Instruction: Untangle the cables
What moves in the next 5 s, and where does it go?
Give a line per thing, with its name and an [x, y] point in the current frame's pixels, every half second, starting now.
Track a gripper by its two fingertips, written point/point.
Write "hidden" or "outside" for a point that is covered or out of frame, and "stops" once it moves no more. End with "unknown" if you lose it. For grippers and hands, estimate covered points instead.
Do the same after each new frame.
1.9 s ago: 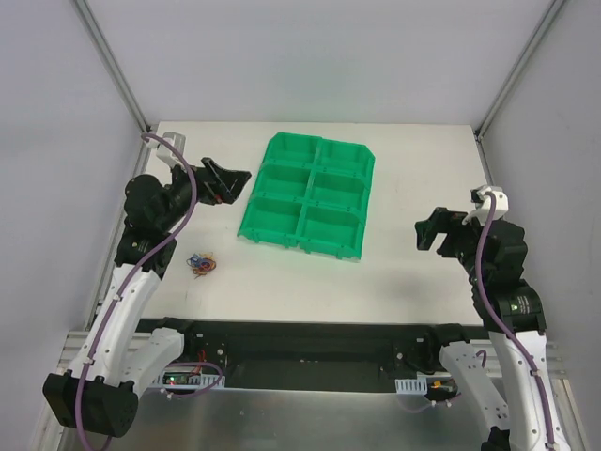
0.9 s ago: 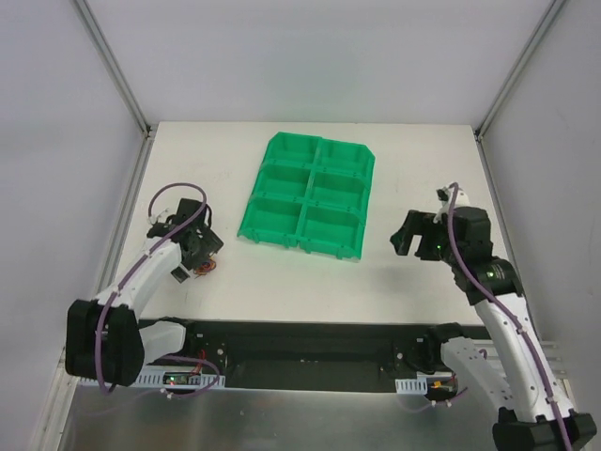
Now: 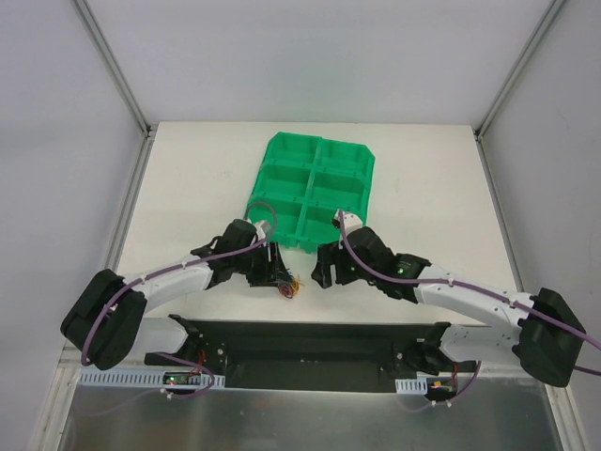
yellow cable: [293, 285] [294, 285] [296, 284] [304, 276] [335, 264] [363, 254] [362, 254] [367, 249] [376, 236] [381, 225] [376, 232]
orange cable: [288, 288] [288, 289] [288, 288] [287, 281] [283, 272] [321, 274] [333, 274] [336, 273] [330, 272] [337, 276] [362, 282]
dark brown cable: [286, 287] [286, 287] [286, 286] [286, 279] [281, 269] [319, 276] [334, 278] [338, 277] [330, 276] [329, 280] [351, 288]
blue cable: [285, 279] [287, 280] [288, 279] [286, 272] [279, 262] [312, 270] [324, 273] [330, 271] [325, 271] [327, 282] [350, 290]
purple cable: [285, 284] [285, 284] [286, 283] [284, 276] [278, 266] [313, 273] [328, 276] [333, 275] [327, 274] [327, 281] [349, 288]
robot's left gripper: [279, 282]/[292, 279] [281, 280]/[293, 278] [285, 284]/[289, 283] [280, 277]/[281, 277] [266, 262]/[267, 262] [242, 271]/[265, 264] [298, 265]/[323, 273] [313, 265]/[342, 268] [292, 268]/[302, 268] [246, 261]/[247, 261] [289, 250]/[306, 264]
robot's right gripper: [313, 275]/[335, 267] [298, 288]/[312, 281] [295, 285]/[301, 282] [331, 270]/[331, 270] [385, 252]/[385, 252] [405, 240]/[405, 240] [387, 241]/[387, 241] [389, 241]/[389, 241] [426, 210]/[426, 210] [414, 194]/[414, 194] [395, 204]/[395, 204]

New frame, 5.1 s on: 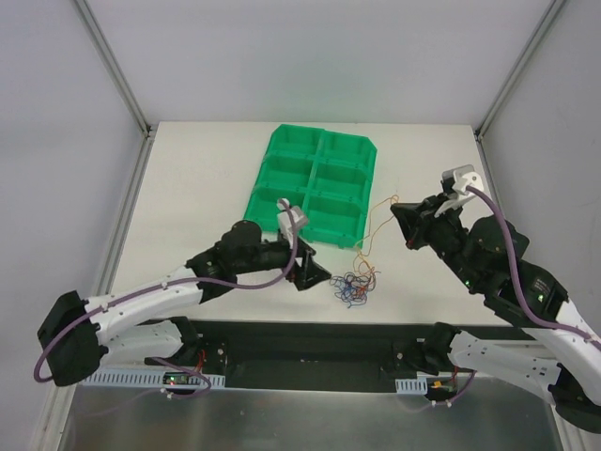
yellow cable: [375, 233] [375, 229] [372, 218] [379, 208] [379, 207] [380, 207] [364, 191] [383, 182] [335, 181] [332, 196] [330, 207]
orange cable: [362, 282] [362, 282] [351, 267] [334, 271] [368, 297] [368, 297] [345, 283] [296, 260] [282, 254] stops
dark brown cable: [351, 288] [351, 288] [346, 275] [329, 275] [360, 305] [359, 305] [351, 295] [306, 265] [292, 256] stops
blue cable: [350, 290] [350, 290] [345, 277] [330, 278] [359, 308] [357, 308] [348, 298] [307, 270] [295, 262] stops
purple cable: [349, 288] [349, 288] [345, 277] [328, 277] [359, 306] [357, 306] [349, 297] [308, 271] [295, 263] stops
robot's left gripper: [316, 252]/[331, 273] [364, 237]/[379, 263] [338, 232]/[342, 235] [269, 253]/[273, 253] [310, 242]/[326, 263] [373, 255]/[375, 279] [347, 256]/[348, 256] [263, 236]/[264, 237] [258, 245]/[258, 245] [263, 249]/[263, 249] [268, 251]/[269, 251]
robot's right gripper: [392, 204]/[392, 204] [386, 202]/[386, 202] [386, 194]/[386, 194] [419, 165]/[419, 165] [395, 163]/[395, 163] [397, 163]/[397, 163] [404, 153]/[404, 153] [410, 141]/[410, 141] [366, 148]/[366, 148] [344, 176]/[344, 176] [341, 197]/[341, 197]

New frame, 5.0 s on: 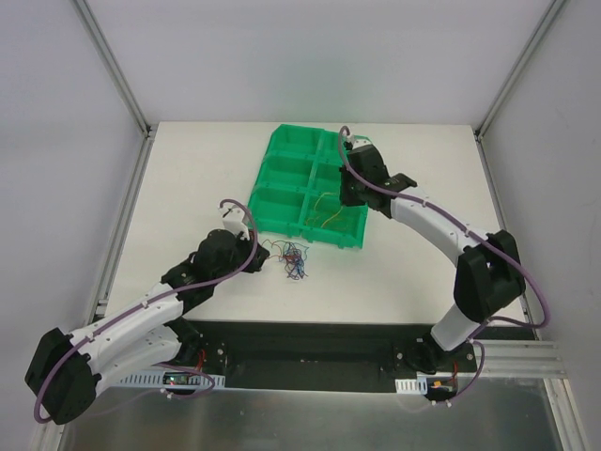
yellow cable: [330, 208] [326, 215] [336, 221] stops
orange cable: [283, 255] [284, 255] [282, 256] [278, 250] [288, 240] [254, 214] [178, 187] [263, 191] [252, 173] [268, 169] [272, 184]
dark brown cable: [292, 256] [292, 257] [289, 266] [274, 272] [290, 268] [297, 258] [303, 259] [316, 262] [326, 269] stops
blue cable: [295, 262] [295, 263] [291, 270] [274, 278] [291, 275] [299, 271] [308, 269] [320, 270] [327, 274] stops
purple cable: [295, 263] [295, 264] [292, 271] [272, 281] [289, 275] [299, 269] [307, 268] [320, 273] [328, 278] stops
robot's left gripper: [268, 251]/[269, 251] [270, 254]/[271, 254] [273, 243]/[274, 243] [280, 236]/[280, 236] [289, 234]/[289, 235] [256, 177]/[257, 178] [190, 110]/[191, 111] [244, 136]/[245, 137] [262, 130]/[263, 131] [259, 129]/[260, 130] [275, 159]/[276, 159]
robot's right gripper: [342, 197]/[342, 197] [330, 212]/[334, 211] [326, 218]/[349, 212] [286, 269]/[304, 253] [275, 251]/[281, 248] [297, 257]/[303, 255] [299, 262]/[305, 261] [308, 268]/[314, 266] [315, 272]/[321, 271] stops

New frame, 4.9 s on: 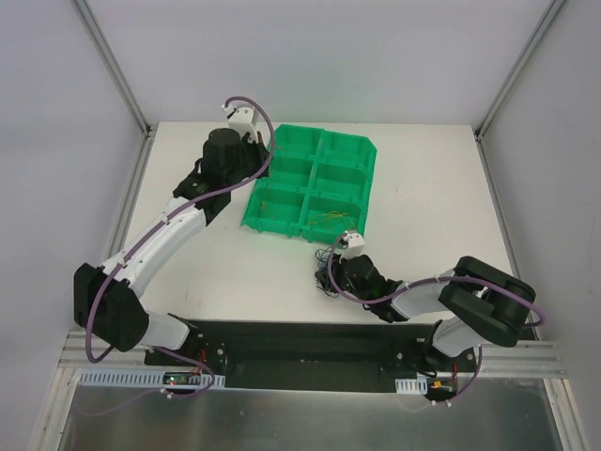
orange cable: [271, 182] [277, 197] [278, 204] stops
dark brown cable: [326, 269] [326, 269] [326, 269] [318, 271] [298, 277] [301, 279] [301, 280] [302, 280] [304, 277] [305, 264] [288, 229]
blue cable: [327, 274] [327, 274] [326, 274] [318, 278] [298, 286] [301, 291] [302, 292] [303, 293] [308, 290] [319, 282] [345, 273]
purple cable: [328, 278] [328, 278] [328, 278] [320, 280] [298, 286] [300, 289] [300, 289] [301, 290] [304, 289] [314, 280] [332, 269]
robot's left gripper: [272, 155]/[273, 155] [281, 184]/[282, 184] [277, 208]/[286, 208] [258, 217]/[275, 218] [271, 269]/[286, 272] [288, 284]/[300, 287] [290, 285]/[303, 288] [292, 282]/[304, 285] [300, 283]/[302, 284] [289, 246]/[290, 246] [240, 191]/[241, 191]
robot's right gripper: [316, 273]/[322, 272] [316, 273]/[322, 272] [316, 273]/[322, 272] [300, 278]/[309, 274] [290, 291]/[305, 281] [313, 297]/[322, 291] [320, 295]/[320, 295] [320, 290]/[320, 290] [321, 291]/[321, 291] [339, 280]/[339, 280] [377, 275]/[377, 275]

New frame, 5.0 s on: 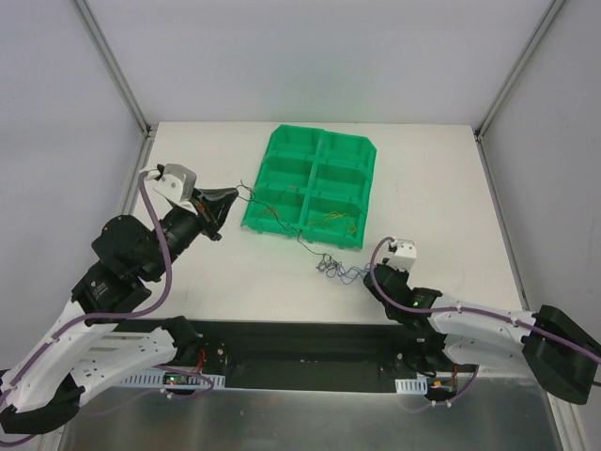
dark brown cable: [286, 226] [277, 207] [265, 209] [252, 187] [232, 145] [267, 204] [275, 211] [275, 230] [274, 224] [296, 182] [324, 152]
blue cable: [347, 272] [338, 267] [297, 274] [285, 266] [295, 271] [301, 275] stops
purple cable: [333, 268] [334, 265] [293, 271] [278, 262] [286, 272] [291, 276] stops
robot's left gripper: [238, 188]/[238, 189] [230, 170]/[232, 170] [242, 170]/[243, 170] [222, 148]/[223, 149] [169, 118]/[170, 119] [261, 173]/[262, 174] [265, 183]/[265, 184] [265, 190]/[266, 190] [260, 189]/[261, 189] [238, 186]/[267, 195] [228, 182]/[260, 190]
robot's right gripper: [380, 275]/[380, 275] [369, 266]/[385, 265] [307, 261]/[327, 241] [271, 237]/[278, 232] [301, 262]/[311, 258] [304, 254]/[326, 236] [300, 245]/[319, 222] [280, 237]/[298, 214] [282, 218]/[282, 218] [313, 162]/[313, 162] [333, 136]/[333, 136]

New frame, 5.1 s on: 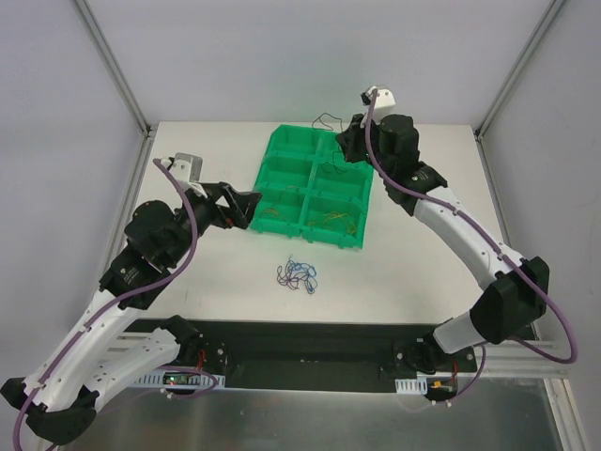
dark brown cable: [332, 144] [339, 175] [338, 185] stops
blue cable: [301, 275] [301, 275] [301, 275] [300, 276] [298, 278] [300, 280] [301, 280] [301, 278] [303, 276] [320, 269] [337, 263]
purple cable: [291, 276] [291, 276] [291, 276] [290, 277] [287, 277] [287, 281] [289, 280] [287, 277] [288, 270] [253, 243] [216, 214]
robot's left gripper: [228, 183]/[260, 191] [232, 182]/[264, 190] [241, 184]/[273, 193] [277, 204]/[294, 211] [287, 232]/[297, 235] [287, 269]/[301, 273] [286, 283]/[287, 283] [285, 281]/[286, 282] [282, 266]/[283, 267] [220, 206]/[221, 206] [162, 192]/[163, 192]
robot's right gripper: [338, 136]/[338, 136] [342, 172]/[342, 172] [336, 184]/[349, 180] [315, 255]/[333, 245] [300, 279]/[304, 277] [305, 280]/[305, 280] [307, 279]/[307, 279] [289, 263]/[303, 256] [303, 267]/[303, 267] [354, 272]/[354, 272] [390, 271]/[390, 271]

